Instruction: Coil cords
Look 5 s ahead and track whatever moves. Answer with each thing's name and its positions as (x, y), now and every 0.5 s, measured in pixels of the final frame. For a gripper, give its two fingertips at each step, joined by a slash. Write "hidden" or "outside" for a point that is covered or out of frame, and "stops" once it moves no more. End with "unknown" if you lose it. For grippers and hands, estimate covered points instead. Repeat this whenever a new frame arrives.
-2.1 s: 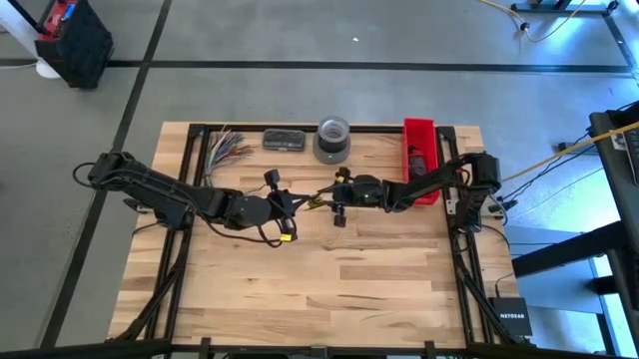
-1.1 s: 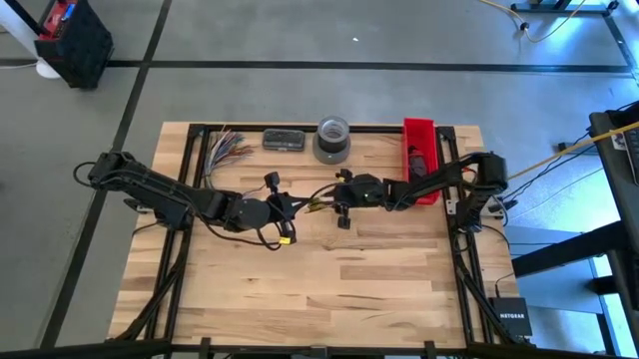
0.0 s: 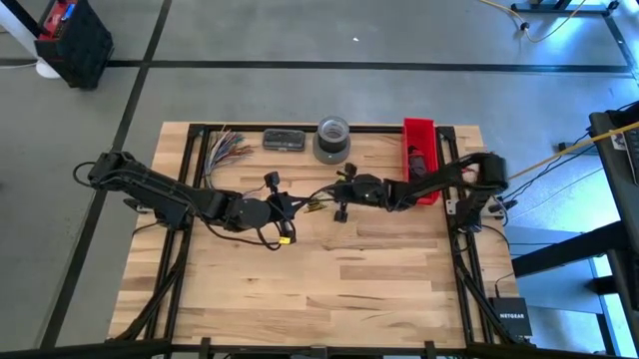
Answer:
tan rubber band: (315, 209) (318, 198) (316, 199) (315, 199) (315, 203) (315, 203) (320, 202) (326, 202) (325, 202) (312, 203) (312, 203)
robot's left gripper: (309, 200)/(309, 200) (306, 192)/(306, 192) (315, 192)/(315, 192) (320, 193)/(320, 193) (325, 187)/(325, 187) (324, 187)/(324, 187) (318, 191)/(318, 191) (315, 194)/(315, 194) stops
robot's right gripper: (322, 190)/(322, 189) (337, 194)/(337, 193) (334, 200)/(334, 200) (320, 202)/(320, 202) (311, 207)/(311, 207) (315, 201)/(315, 201) (317, 201)/(317, 200) (327, 197)/(330, 188) (334, 204)/(335, 194) (314, 208)/(315, 198) (314, 206)/(314, 202)

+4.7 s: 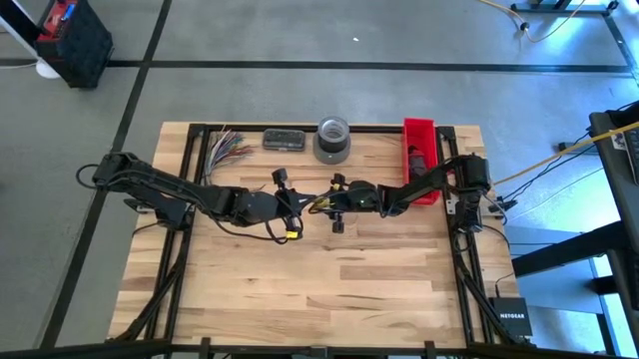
robot's right gripper: (313, 209)/(313, 200) (314, 205)/(314, 204) (328, 192)/(328, 192) (338, 190)/(338, 190) (335, 198)/(335, 198) (326, 202)/(326, 202) (314, 206)/(314, 206) (320, 203)/(320, 203) (324, 202)/(325, 199) (331, 223)/(331, 211) (309, 233)/(308, 221)

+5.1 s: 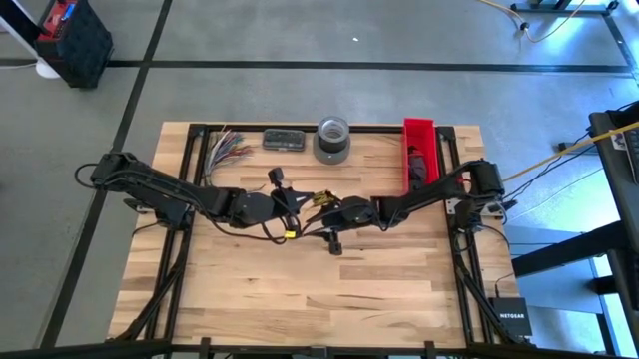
tan rubber band: (309, 209) (309, 209) (312, 211) (313, 207) (314, 202) (314, 201) (315, 203) (320, 205) (326, 205) (320, 206) (312, 207)
robot's left gripper: (314, 194)/(314, 194) (314, 195)/(314, 195) (303, 202)/(303, 202) (295, 200)/(295, 200) (303, 188)/(303, 188) (320, 189)/(320, 189) (320, 188)/(320, 188) (317, 194)/(317, 194) stops
robot's right gripper: (307, 234)/(306, 222) (308, 231)/(307, 225) (317, 212)/(317, 212) (330, 196)/(330, 196) (326, 206)/(326, 205) (313, 210)/(313, 209) (313, 208)/(313, 208) (316, 213)/(317, 211) (344, 209)/(345, 199) (324, 218)/(324, 208) (300, 229)/(300, 218)

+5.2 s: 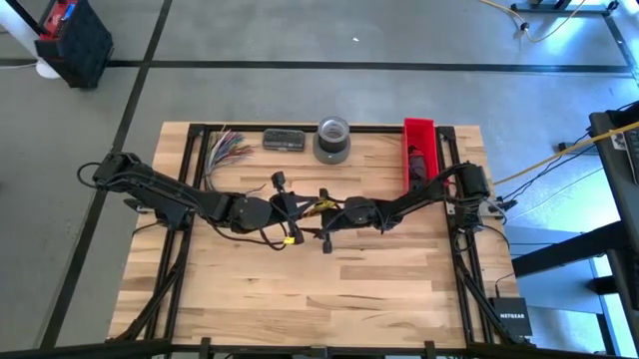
tan rubber band: (310, 207) (310, 207) (308, 208) (312, 206) (313, 202) (316, 198) (316, 196) (318, 199) (318, 200) (308, 198) (308, 197)
robot's left gripper: (318, 199)/(318, 199) (319, 199)/(319, 199) (318, 201)/(318, 201) (312, 201)/(312, 201) (307, 203)/(307, 203) (305, 194)/(305, 194) (310, 182)/(310, 182) (310, 188)/(310, 188) (313, 190)/(313, 190) (319, 185)/(319, 185) (319, 185)/(319, 185)
robot's right gripper: (296, 227)/(296, 217) (295, 227)/(295, 216) (295, 221)/(295, 221) (310, 209)/(310, 209) (326, 193)/(326, 193) (332, 193)/(333, 192) (327, 201)/(327, 201) (334, 199)/(335, 194) (321, 209)/(322, 198) (295, 208)/(296, 197) (295, 203)/(295, 202)

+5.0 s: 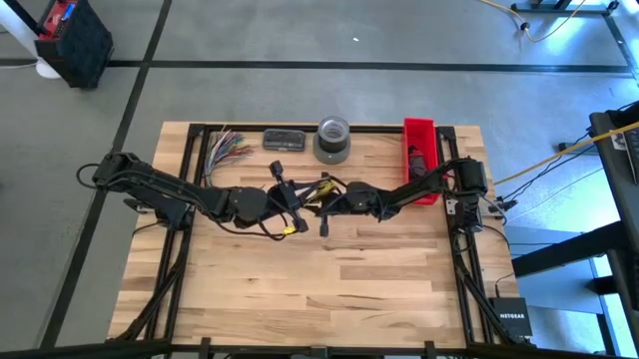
tan rubber band: (308, 197) (314, 194) (320, 191) (321, 193) (320, 196) (318, 198) (320, 200) (321, 201) (325, 202) stops
robot's right gripper: (295, 203)/(295, 202) (313, 190)/(313, 189) (337, 178)/(337, 178) (332, 196)/(332, 196) (324, 199)/(324, 199) (319, 200)/(319, 200) (319, 211)/(319, 202) (321, 211)/(322, 202) (330, 212)/(331, 203) (336, 216)/(336, 208) (333, 213)/(333, 212)

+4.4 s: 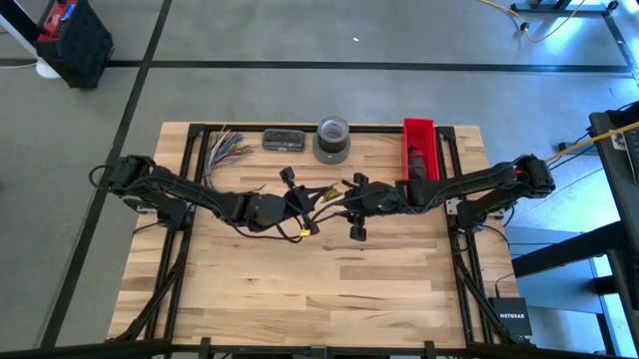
robot's left gripper: (327, 188)/(327, 188) (327, 188)/(327, 188) (329, 190)/(329, 190) (316, 202)/(316, 202) (317, 204)/(317, 204) (317, 204)/(317, 204) (317, 204)/(317, 204) (317, 204)/(317, 204) (314, 198)/(314, 198) (320, 197)/(320, 197) (321, 199)/(321, 199)
robot's right gripper: (334, 214)/(334, 205) (337, 213)/(337, 212) (319, 213)/(319, 212) (329, 201)/(329, 200) (339, 205)/(341, 198) (335, 207)/(336, 198) (324, 214)/(324, 205) (331, 201)/(331, 201) (341, 206)/(341, 206) (330, 215)/(330, 215) (331, 221)/(331, 218)

